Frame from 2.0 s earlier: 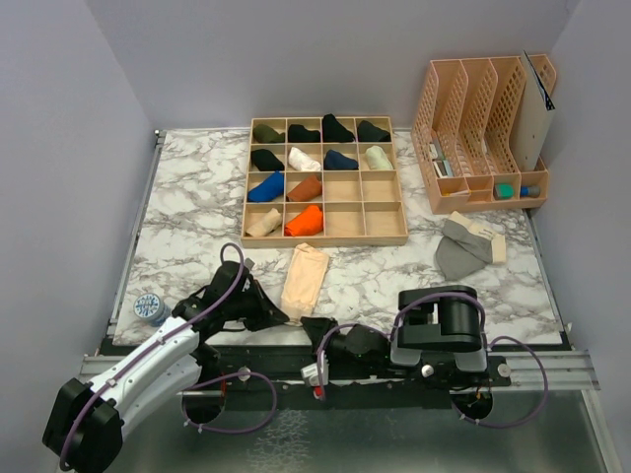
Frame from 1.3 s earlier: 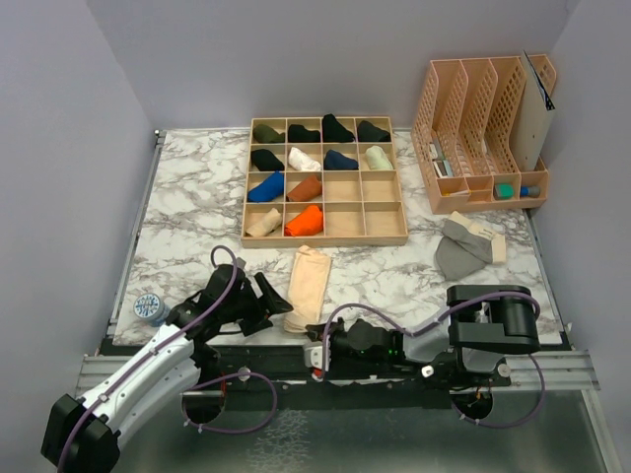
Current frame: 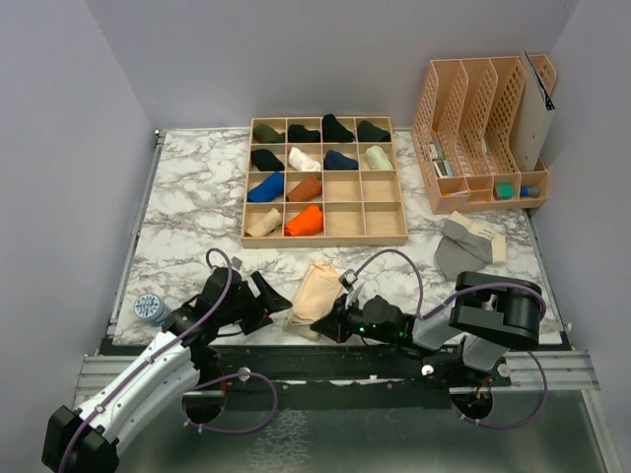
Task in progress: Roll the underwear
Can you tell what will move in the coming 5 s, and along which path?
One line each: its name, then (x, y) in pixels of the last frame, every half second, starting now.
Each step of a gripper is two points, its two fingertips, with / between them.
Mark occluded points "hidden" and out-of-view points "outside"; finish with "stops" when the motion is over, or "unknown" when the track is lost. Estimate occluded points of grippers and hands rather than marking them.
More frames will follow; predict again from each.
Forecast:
beige underwear: (314, 298) (314, 293) (313, 289) (313, 289) (313, 289) (314, 287) (317, 283) stops
robot's left gripper: (272, 319)/(290, 304) (274, 317)/(292, 304) (279, 316)/(292, 309) (285, 315)/(293, 311) (283, 313)/(297, 307) (278, 310)/(295, 302) (285, 315)/(304, 310) (279, 307)/(299, 304) (290, 303)/(305, 302) (295, 304)/(302, 303) (299, 304)/(302, 303)
robot's right gripper: (313, 324)/(313, 324) (312, 316)/(312, 316) (309, 313)/(309, 313) (309, 313)/(310, 313) (309, 313)/(310, 313) (310, 313)/(310, 313) (316, 307)/(317, 307) (321, 306)/(322, 306) (322, 307)/(323, 307) (322, 307)/(324, 306) (332, 312)/(342, 307)

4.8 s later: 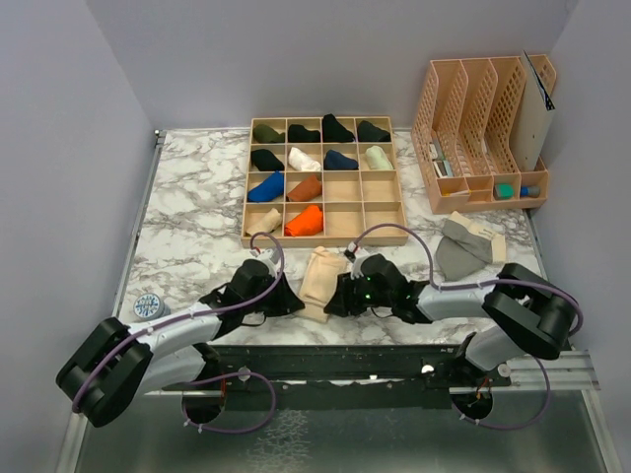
robot's right gripper: (326, 309)/(334, 306) (340, 310)/(353, 296) (329, 308)/(332, 286) (325, 333)/(321, 317) (321, 317)/(319, 308) (321, 314)/(320, 310) (320, 311)/(320, 307) (316, 326)/(316, 322) (319, 321)/(321, 318) (326, 313)/(327, 313) (329, 310)/(330, 310)

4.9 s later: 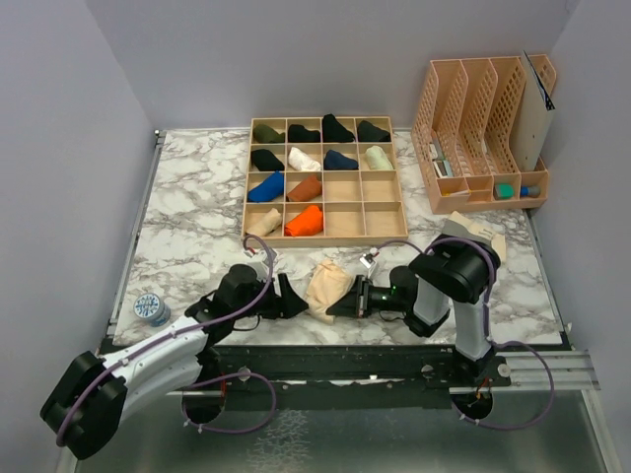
beige underwear: (328, 290) (328, 290) (327, 288) (328, 287) (329, 285) (329, 284) (329, 284) (328, 283) (324, 286) (318, 293) (309, 301)
robot's left gripper: (291, 304)/(308, 304) (298, 300)/(313, 301) (306, 298)/(310, 298) (309, 299)/(312, 299) (310, 296)/(312, 296) (311, 296)/(314, 295) (311, 295)/(314, 295) (311, 295)/(313, 294) (304, 297)/(314, 295) (293, 300)/(309, 297) (286, 303)/(302, 299)
robot's right gripper: (329, 312)/(330, 312) (329, 309)/(330, 310) (328, 302)/(335, 304) (354, 273)/(371, 260) (343, 303)/(348, 284) (331, 324)/(329, 305) (332, 319)/(331, 301) (331, 308)/(331, 295) (331, 304)/(331, 300) (321, 320)/(321, 316) (312, 323)/(313, 321)

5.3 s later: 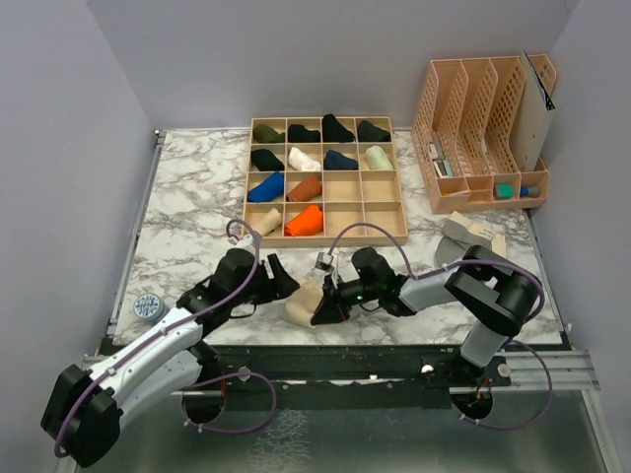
robot's left gripper: (278, 289)/(298, 285) (280, 307)/(298, 304) (288, 310)/(303, 307) (291, 304)/(303, 299) (290, 299)/(300, 295) (291, 298)/(301, 293) (291, 299)/(302, 294) (290, 300)/(301, 294) (286, 301)/(301, 294) (282, 295)/(301, 287) (288, 301)/(305, 294)
robot's right gripper: (312, 323)/(312, 321) (319, 317)/(319, 316) (320, 314)/(321, 314) (319, 313)/(321, 312) (324, 313)/(329, 303) (325, 316)/(328, 291) (311, 322)/(310, 300) (310, 310)/(311, 298) (310, 305)/(311, 302) (315, 308)/(316, 305) (321, 304)/(321, 302)

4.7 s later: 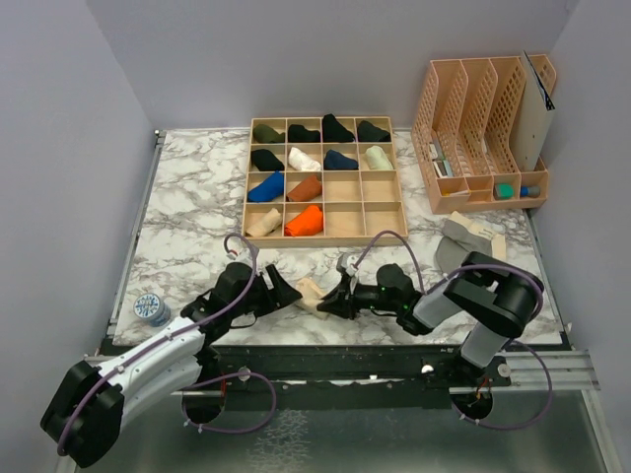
beige underwear: (313, 298) (315, 298) (316, 298) (318, 297) (319, 295) (318, 292) (316, 290) (315, 290) (307, 287) (299, 283) (302, 281)
robot's left gripper: (283, 301)/(301, 294) (291, 300)/(307, 293) (295, 298)/(311, 291) (305, 292)/(315, 287) (306, 290)/(311, 287) (305, 287)/(311, 283) (304, 287)/(311, 283) (303, 289)/(312, 282) (297, 288)/(312, 278) (280, 282)/(302, 263) (262, 283)/(285, 265)
robot's right gripper: (317, 306)/(318, 304) (323, 304)/(324, 302) (324, 301)/(325, 300) (327, 298)/(328, 297) (330, 289)/(339, 282) (320, 303)/(328, 282) (318, 307)/(324, 284) (318, 304)/(324, 282) (314, 300)/(319, 281) (311, 295)/(316, 283) (317, 288)/(319, 283)

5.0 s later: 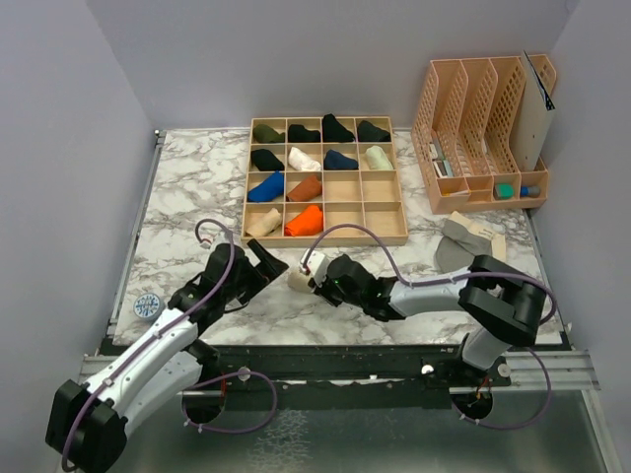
beige underwear: (302, 281) (331, 232) (340, 212) (342, 198) hidden hidden (340, 189) stops
robot's right gripper: (316, 288)/(319, 283) (342, 251)/(346, 247) (357, 222)/(361, 218) (360, 200)/(364, 196) (357, 190)/(360, 185) (345, 194)/(347, 190) (340, 197)/(343, 190) (343, 200)/(349, 186) (342, 189)/(348, 177) (337, 193)/(340, 191) (335, 189)/(339, 185)

